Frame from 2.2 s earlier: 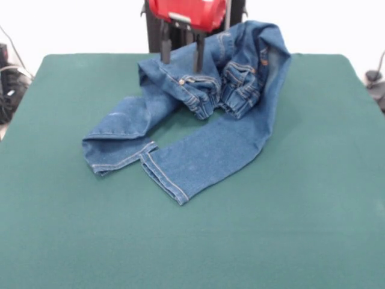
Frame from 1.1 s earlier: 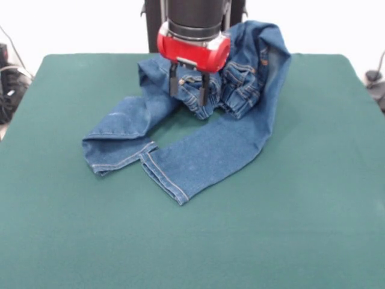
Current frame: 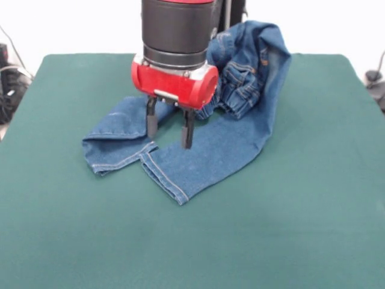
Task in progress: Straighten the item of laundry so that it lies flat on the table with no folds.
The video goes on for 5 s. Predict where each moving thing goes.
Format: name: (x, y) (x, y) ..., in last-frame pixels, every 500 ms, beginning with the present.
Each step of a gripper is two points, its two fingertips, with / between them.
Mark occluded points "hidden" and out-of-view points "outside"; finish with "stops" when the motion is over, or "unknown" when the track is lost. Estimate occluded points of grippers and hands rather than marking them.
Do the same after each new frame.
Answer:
gripper: (187, 147)/(163, 139) (183, 172)/(156, 162) (189, 191)/(162, 181) (182, 192)/(158, 182) (173, 189)/(151, 180) (179, 182)/(158, 173) (195, 178)/(174, 170) (195, 180)/(177, 175) (189, 179)/(189, 179) stops

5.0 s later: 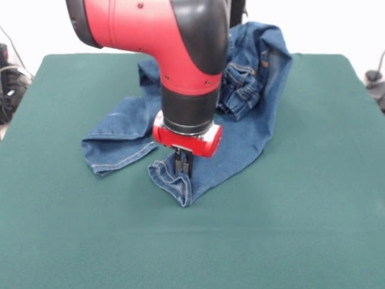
blue jeans: (202, 113) (201, 119) (194, 135) (179, 153) (159, 166) (146, 172) stops
gripper: (187, 180)/(187, 180) (181, 189)/(181, 189) (158, 209)/(158, 209) (107, 230)/(107, 230) (55, 240)/(55, 240) (38, 251)/(14, 240) (34, 241)/(8, 230) (61, 214)/(32, 205) (91, 191)/(63, 184) (110, 171)/(84, 165) (108, 165)/(85, 159)

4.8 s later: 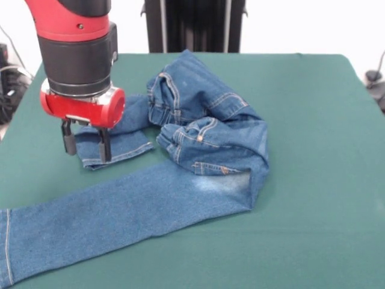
gripper: (109, 166)/(84, 160) (114, 161)/(91, 156) (126, 154)/(105, 150) (128, 158)/(107, 154) (128, 161)/(108, 156) (122, 162)/(121, 161) (121, 161)/(121, 161) (120, 162)/(120, 162) (119, 163)/(119, 163) (118, 165)/(118, 165) (116, 167)/(116, 167)

